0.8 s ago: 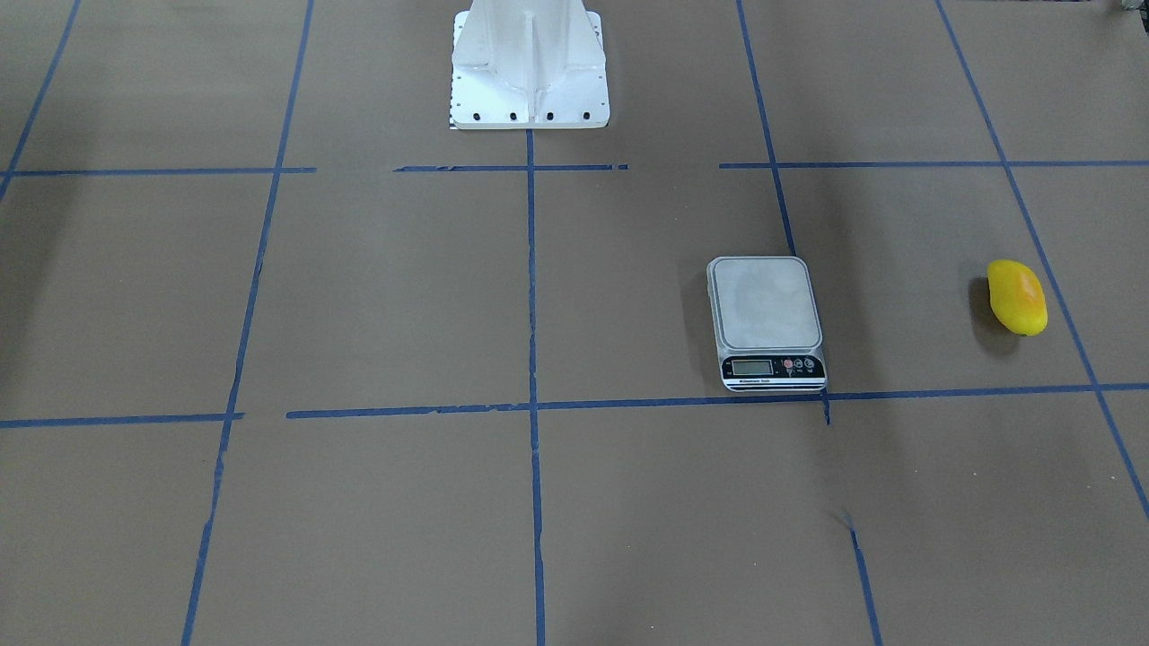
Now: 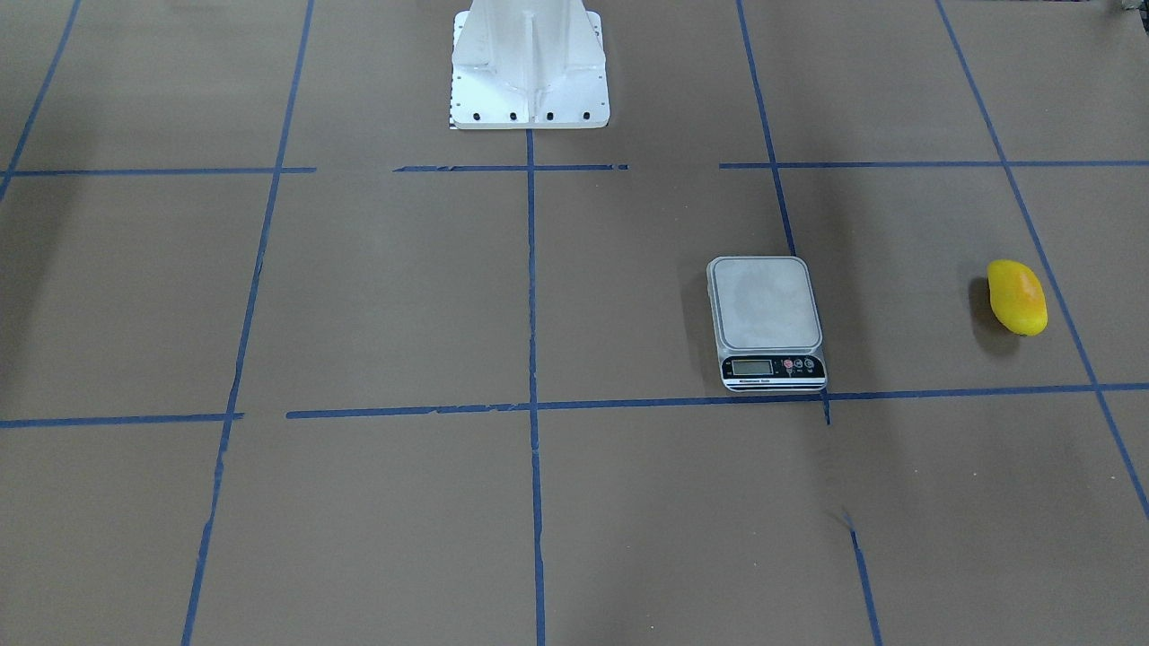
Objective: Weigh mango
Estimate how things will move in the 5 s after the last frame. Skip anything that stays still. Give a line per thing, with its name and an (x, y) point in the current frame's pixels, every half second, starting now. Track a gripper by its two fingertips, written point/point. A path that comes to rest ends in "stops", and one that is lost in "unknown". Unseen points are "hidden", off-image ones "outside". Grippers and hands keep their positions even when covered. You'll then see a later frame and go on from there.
yellow mango: (1016, 298) (1016, 298) (1016, 298) (1016, 298) (1013, 297) (1010, 296) (945, 293) (847, 287) (801, 290) (781, 298) (782, 301)
robot's left gripper: outside outside (1126, 304)/(1064, 293) (1085, 305)/(1027, 295) (1056, 303)/(1002, 291) (1031, 297)/(987, 287) (999, 296)/(965, 290) (872, 288)/(838, 284) (795, 285)/(761, 282) (790, 293)/(756, 291) (793, 301)/(758, 299)

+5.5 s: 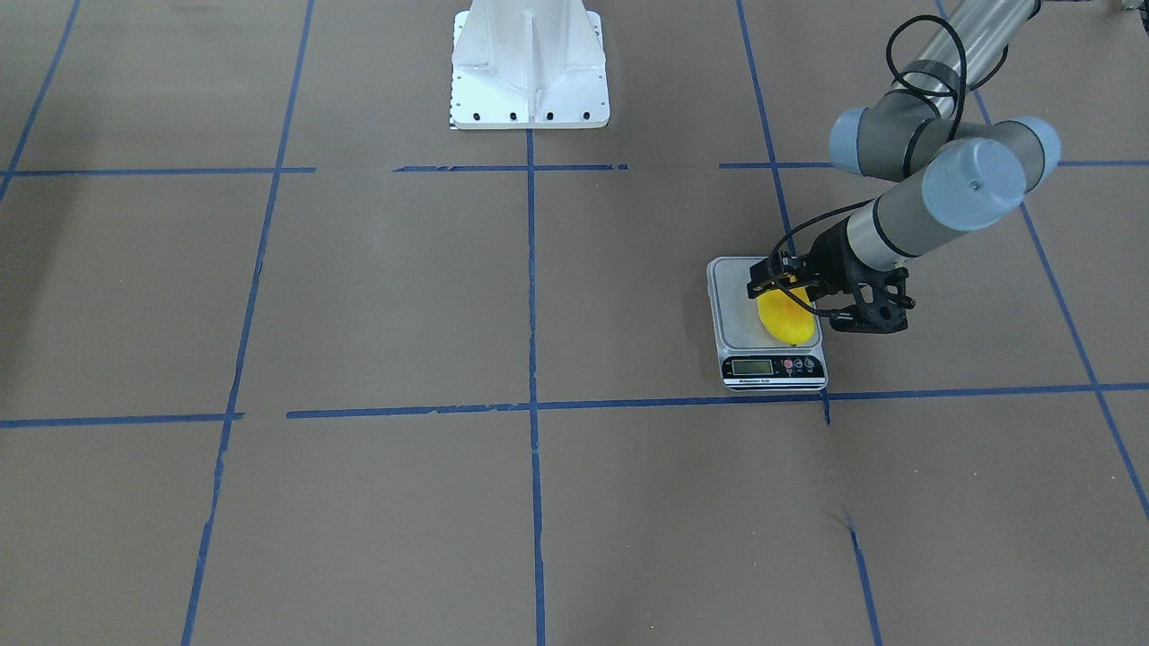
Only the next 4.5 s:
robot's left gripper: (805, 296)/(751, 291) (916, 276)/(861, 268) (1128, 241)/(1065, 229) outside outside outside outside outside outside outside

